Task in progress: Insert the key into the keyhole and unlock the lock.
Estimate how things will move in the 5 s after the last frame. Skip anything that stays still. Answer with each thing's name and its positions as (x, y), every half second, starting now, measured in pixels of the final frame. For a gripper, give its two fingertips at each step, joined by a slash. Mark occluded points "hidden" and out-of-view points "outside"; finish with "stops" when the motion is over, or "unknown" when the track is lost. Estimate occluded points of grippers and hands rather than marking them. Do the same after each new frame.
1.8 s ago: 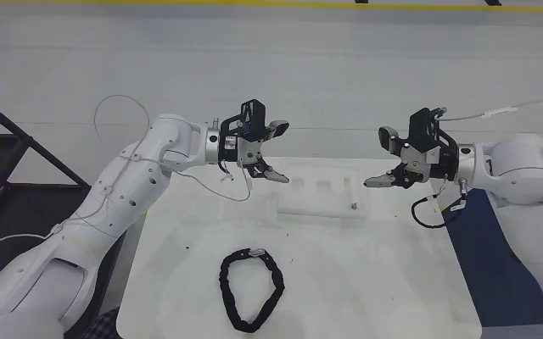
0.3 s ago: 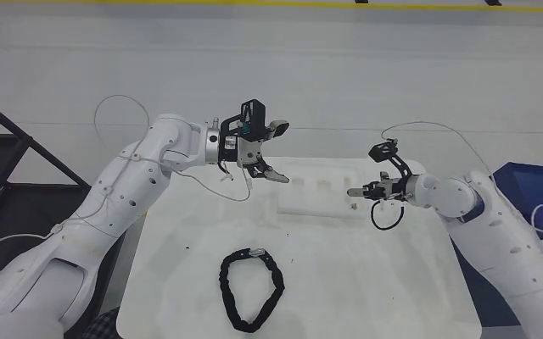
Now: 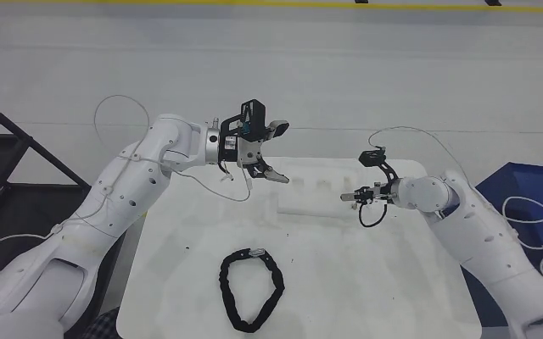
small silver key: (354, 206) (354, 206) (354, 206) (354, 206) (354, 206) (354, 205) (356, 202) (354, 195) (351, 186) (358, 174) (363, 169)
robot's right gripper: (339, 198)/(372, 191) (332, 208)/(365, 202) (335, 208)/(359, 205) (342, 206)/(358, 204) (343, 209)/(356, 207) (347, 208)/(354, 207) (354, 202)/(354, 202) (353, 194)/(354, 194) (348, 187)/(348, 187) (359, 170)/(359, 170) (364, 166)/(364, 166)

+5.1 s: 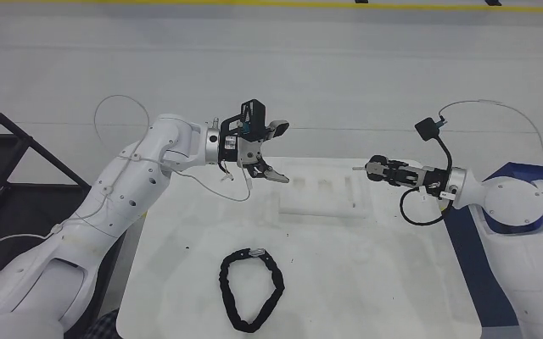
small silver key: (363, 169) (363, 169) (363, 169) (363, 169) (363, 169) (363, 169) (363, 169) (363, 169) (363, 169) (361, 175) (346, 195)
black sleeved chain lock: (252, 289) (252, 289) (252, 289) (252, 289) (252, 289) (252, 289) (252, 289) (252, 288) (253, 287) (254, 283) (277, 252)
robot's left gripper: (287, 124)/(288, 184) (282, 150)/(282, 205) (276, 189)/(271, 239) (265, 212)/(251, 259) (262, 216)/(248, 262) (258, 221)/(253, 268) (256, 225)/(254, 272) (257, 235)/(256, 266) (260, 249)/(260, 251) (267, 242)/(267, 244) (285, 225)/(284, 228)
robot's right gripper: (364, 166)/(364, 166) (364, 166)/(364, 166) (364, 166)/(364, 166) (364, 166)/(364, 166) (364, 166)/(364, 166) (364, 166)/(364, 166) (364, 166)/(364, 166) (364, 166)/(364, 166) (364, 166)/(364, 166) (361, 172)/(361, 171) (337, 198)/(338, 198)

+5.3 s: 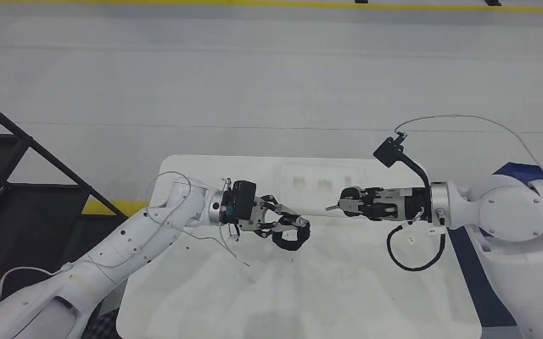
black sleeved chain lock: (291, 233) (297, 234) (304, 231) (313, 225) stops
robot's left gripper: (300, 220)/(300, 223) (313, 218)/(312, 221) (313, 216)/(313, 219) (325, 208)/(325, 211) stops
robot's right gripper: (337, 204)/(337, 203) (337, 202)/(337, 202) (339, 199)/(340, 199) (337, 206)/(338, 206) (336, 206)/(337, 206) (336, 206)/(337, 205) (335, 206)/(336, 206) (334, 207)/(335, 206) (331, 210)/(331, 209) (329, 208)/(330, 208) (313, 208)/(344, 186)

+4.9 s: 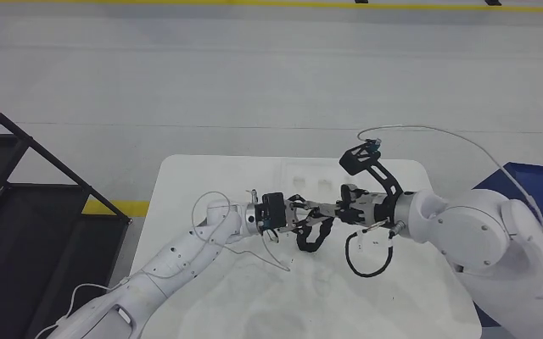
small silver key: (332, 208) (332, 200) (332, 192) (334, 196) (335, 199) (334, 202) (333, 206) (333, 211) (333, 215) stops
robot's left gripper: (329, 208)/(330, 212) (318, 202)/(319, 204) (321, 196)/(321, 199) (322, 202)/(322, 205) (323, 204)/(323, 206) (321, 201)/(321, 203) (324, 209)/(324, 212) (325, 214)/(325, 216) (327, 216)/(327, 218) (328, 218)/(328, 220) (331, 220)/(331, 223)
robot's right gripper: (316, 210)/(340, 196) (330, 242)/(351, 182) (335, 248)/(353, 188) (332, 253)/(344, 187) (322, 259)/(331, 193) (325, 267)/(332, 200) (339, 243)/(342, 177) (339, 229)/(337, 196) (336, 218)/(335, 211) (329, 214)/(329, 214) (332, 214)/(332, 213)

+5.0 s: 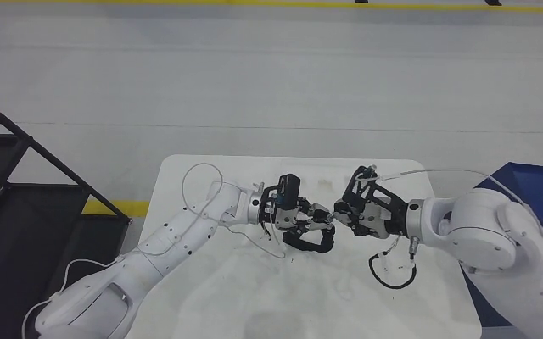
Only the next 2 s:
small silver key: (336, 216) (332, 199) (323, 219) (321, 241) (320, 263)
black sleeved chain lock: (309, 234) (316, 240) (311, 244) (308, 248) (305, 252)
robot's left gripper: (331, 220)/(331, 223) (323, 204)/(323, 207) (313, 221)/(313, 223) (309, 254)/(308, 257) (316, 209)/(309, 255)
robot's right gripper: (332, 214)/(332, 213) (336, 223)/(354, 183) (346, 237)/(370, 183) (350, 240)/(372, 187) (354, 235)/(370, 181)

